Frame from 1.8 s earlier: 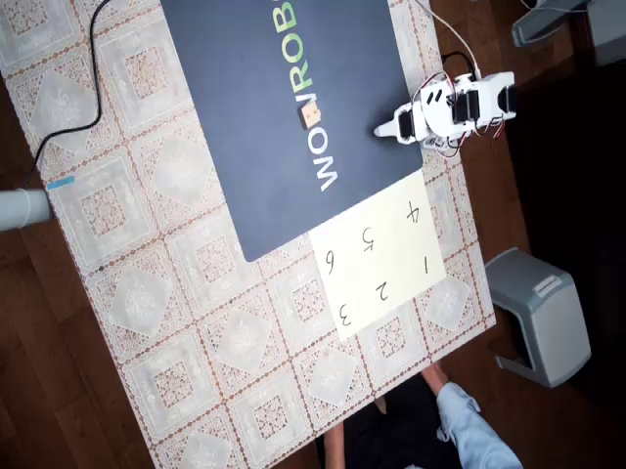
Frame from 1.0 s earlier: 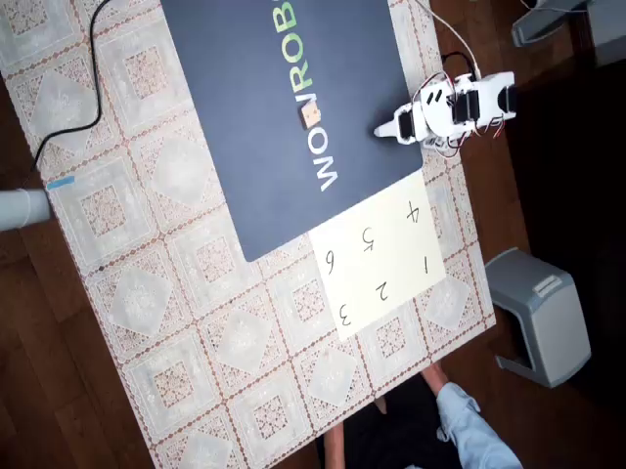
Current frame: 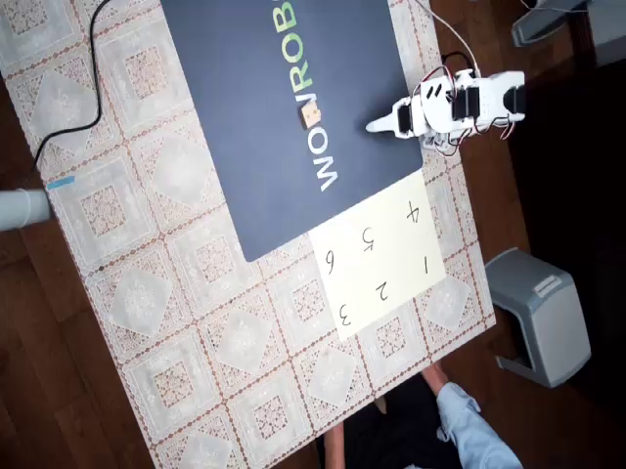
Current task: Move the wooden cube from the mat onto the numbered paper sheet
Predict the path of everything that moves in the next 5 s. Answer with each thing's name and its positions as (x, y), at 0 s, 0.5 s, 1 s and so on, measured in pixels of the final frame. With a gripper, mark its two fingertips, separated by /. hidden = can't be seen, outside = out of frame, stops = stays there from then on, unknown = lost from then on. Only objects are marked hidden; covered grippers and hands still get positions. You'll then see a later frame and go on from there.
wooden cube: (310, 115) (310, 115) (310, 115) (310, 115) (310, 115) (310, 115) (311, 117) (334, 159) (358, 200) (378, 251) (389, 294)
gripper: (373, 125)/(368, 126) (374, 124)/(367, 125) (357, 119)/(342, 117) (337, 107)/(318, 101) (320, 93)/(300, 90) (319, 109)/(299, 112) (322, 116)/(312, 120) (322, 107)/(314, 113) (349, 164)/(344, 172) (396, 268)/(396, 280) (392, 291)/(391, 303)

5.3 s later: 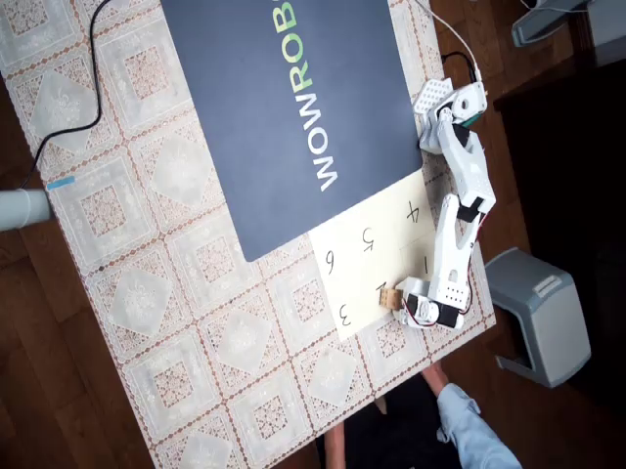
gripper: (394, 293)/(393, 304) (392, 286)/(390, 298) (391, 287)/(387, 308) (399, 308)/(397, 333) (383, 287)/(380, 310) (369, 186)/(362, 195) (380, 141)/(377, 144) (381, 135)/(381, 135) (377, 133)/(377, 133) stops

